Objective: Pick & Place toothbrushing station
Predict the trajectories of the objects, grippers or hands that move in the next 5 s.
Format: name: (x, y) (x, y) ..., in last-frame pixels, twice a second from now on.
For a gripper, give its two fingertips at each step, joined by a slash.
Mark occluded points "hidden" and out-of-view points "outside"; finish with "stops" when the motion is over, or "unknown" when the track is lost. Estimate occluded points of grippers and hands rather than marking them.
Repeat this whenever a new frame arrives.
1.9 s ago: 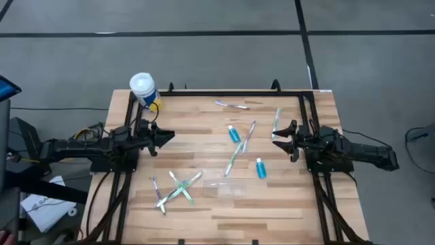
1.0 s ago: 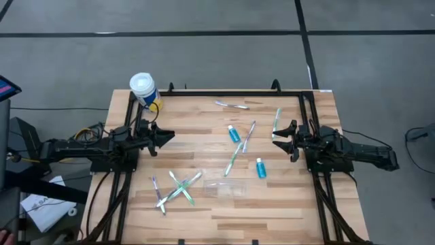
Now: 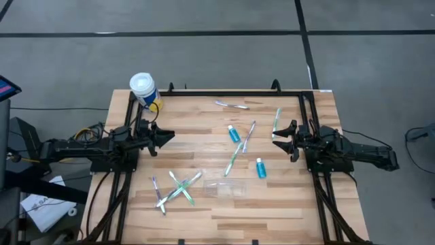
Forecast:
robot's left gripper: (175, 132)/(175, 135) (175, 132)/(175, 135) (175, 132)/(175, 135) (175, 132)/(175, 135) (175, 131)/(175, 133) (175, 130)/(175, 133) (174, 128)/(173, 131) (171, 123)/(171, 125) (169, 119)/(169, 121) (170, 119)/(170, 120) (183, 117)/(183, 119)
robot's right gripper: (272, 141)/(273, 133) (272, 141)/(273, 133) (272, 141)/(273, 133) (272, 141)/(273, 133) (272, 141)/(273, 133) (273, 140)/(273, 131) (284, 130)/(282, 122) (288, 128)/(284, 121) (289, 119)/(286, 114) (292, 113)/(288, 110) (297, 105)/(294, 102)

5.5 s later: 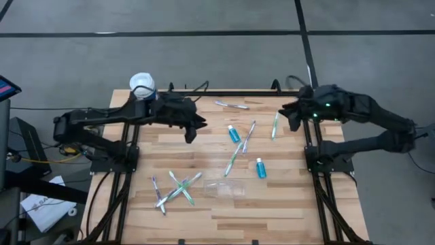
robot's left gripper: (206, 120)/(207, 124) (200, 128)/(201, 132) (202, 129)/(204, 132) (200, 122)/(202, 126) (198, 127)/(200, 130) (198, 129)/(200, 132) (198, 129)/(200, 132) (198, 129)/(200, 132) (197, 125)/(198, 127) (195, 122)/(197, 124) (187, 129)/(189, 131)
robot's right gripper: (279, 111)/(282, 107) (275, 143)/(281, 141) (269, 164)/(276, 164) (258, 159)/(265, 159) (259, 156)/(266, 156) (257, 159)/(264, 159) (259, 161)/(266, 161) (259, 160)/(267, 161) (262, 159)/(270, 162) (259, 162)/(266, 166) (257, 156)/(264, 159)

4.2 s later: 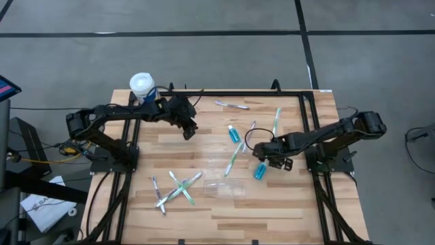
blue mouthwash bottle: (261, 170) (260, 171) (259, 172) (255, 170) (241, 158) (227, 146) (217, 143) (224, 171) (222, 185) (224, 187) (231, 186)
robot's left gripper: (197, 124)/(198, 127) (193, 121)/(194, 124) (187, 131)/(188, 133) (189, 129)/(190, 132) (189, 129)/(190, 131) (201, 118)/(202, 120) (209, 112)/(209, 113) (206, 105)/(206, 109) (213, 119)/(214, 122) (216, 123)/(217, 127) (216, 123)/(217, 126)
robot's right gripper: (261, 162)/(268, 165) (259, 158)/(266, 162) (256, 158)/(263, 162) (256, 166)/(262, 169) (255, 163)/(258, 164) (228, 134)/(229, 134) (212, 133)/(213, 131) (224, 176)/(224, 171) (218, 182)/(219, 178) (219, 186)/(220, 182) (229, 181)/(230, 178)

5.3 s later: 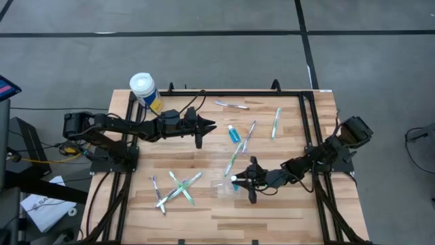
robot's left gripper: (216, 122)/(217, 126) (216, 123)/(217, 126) (216, 123)/(217, 126) (213, 128)/(214, 132) (210, 126)/(210, 130) (222, 123)/(221, 127) (228, 126)/(226, 130) (231, 126)/(229, 130) (235, 118)/(235, 122) (204, 57)/(206, 59) (166, 43)/(168, 44)
robot's right gripper: (232, 181)/(233, 178) (233, 183)/(233, 178) (233, 182)/(233, 178) (235, 158)/(235, 154) (240, 118)/(242, 114) (241, 97)/(243, 93) (260, 82)/(261, 79) (262, 82)/(263, 78) (264, 84)/(265, 80) (260, 95)/(261, 93) (236, 113)/(238, 112)

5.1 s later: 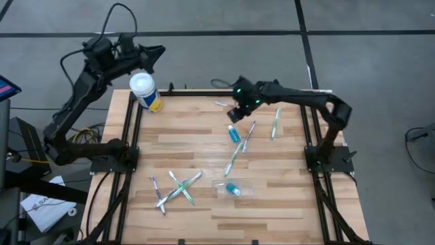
blue mouthwash bottle: (234, 134) (234, 134) (234, 134) (234, 134) (233, 134) (226, 133) (220, 130) (217, 128) (219, 130) (223, 137) (226, 144)
robot's left gripper: (164, 47)/(166, 48) (165, 58)/(167, 59) (167, 61)/(168, 63) (167, 61)/(169, 63) (168, 63)/(170, 66) (171, 64)/(173, 66) (184, 80)/(184, 80) (210, 98)/(210, 98) (217, 121)/(217, 121) (222, 134)/(222, 134) (224, 125)/(224, 125)
robot's right gripper: (233, 118)/(235, 117) (230, 125)/(233, 124) (230, 132)/(234, 130) (238, 133)/(239, 133) (241, 141)/(241, 141) (217, 133)/(217, 133) (213, 133)/(213, 133) (217, 103)/(217, 103) (224, 101)/(224, 101) stops

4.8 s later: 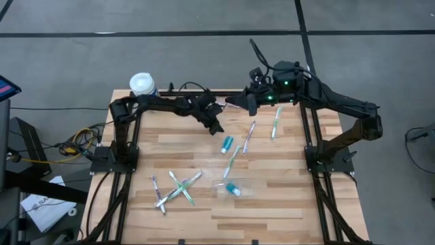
blue mouthwash bottle: (226, 144) (226, 144) (227, 144) (227, 144) (228, 144) (227, 144) (230, 142) (234, 138) (237, 131) stops
robot's left gripper: (223, 130)/(223, 130) (224, 124)/(224, 125) (220, 140)/(224, 143) (220, 146)/(225, 148) (221, 150)/(226, 152) (225, 152)/(230, 154) (227, 153)/(231, 154) (229, 152)/(229, 152) (235, 145)/(235, 145) (229, 118)/(232, 118) (229, 104)/(232, 106)
robot's right gripper: (226, 100)/(226, 100) (231, 108)/(231, 108) (232, 102)/(232, 102) (241, 100)/(241, 100) (242, 101)/(242, 101) (242, 101)/(242, 101) (243, 100)/(243, 100) (243, 102)/(243, 102) (243, 101)/(243, 100) (243, 95)/(243, 93) (252, 98)/(254, 97)

